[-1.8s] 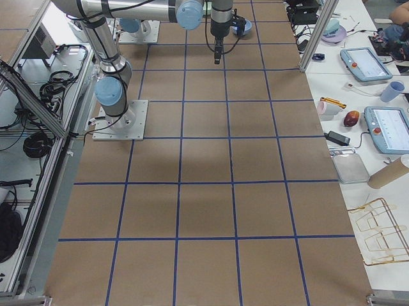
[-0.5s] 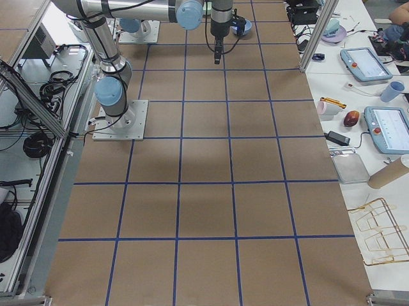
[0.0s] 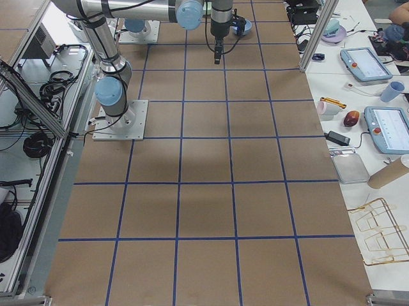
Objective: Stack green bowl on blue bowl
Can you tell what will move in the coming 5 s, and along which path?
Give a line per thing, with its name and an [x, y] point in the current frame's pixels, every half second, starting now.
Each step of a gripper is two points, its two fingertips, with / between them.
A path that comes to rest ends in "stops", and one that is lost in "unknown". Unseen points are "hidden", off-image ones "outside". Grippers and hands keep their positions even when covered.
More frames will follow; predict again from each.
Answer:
robot's left gripper: outside outside outside outside outside/[199, 4] [198, 4]/[198, 9] [198, 6]/[198, 10] [199, 8]/[198, 11] [199, 9]/[199, 10] [199, 9]/[199, 9] [199, 6]/[199, 7]

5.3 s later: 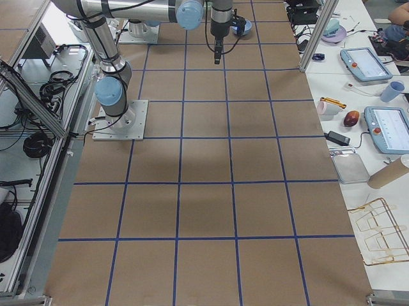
green bowl: [207, 1] hidden hidden hidden [244, 13] [246, 16] [245, 19] stops
robot's left gripper: [201, 3]/[201, 3] [210, 0]/[210, 0] [222, 4]/[222, 4] [230, 12]/[231, 12] [234, 16]/[234, 16] [235, 18]/[236, 18] [234, 16]/[236, 17] [233, 11]/[237, 13] outside/[237, 4] outside outside

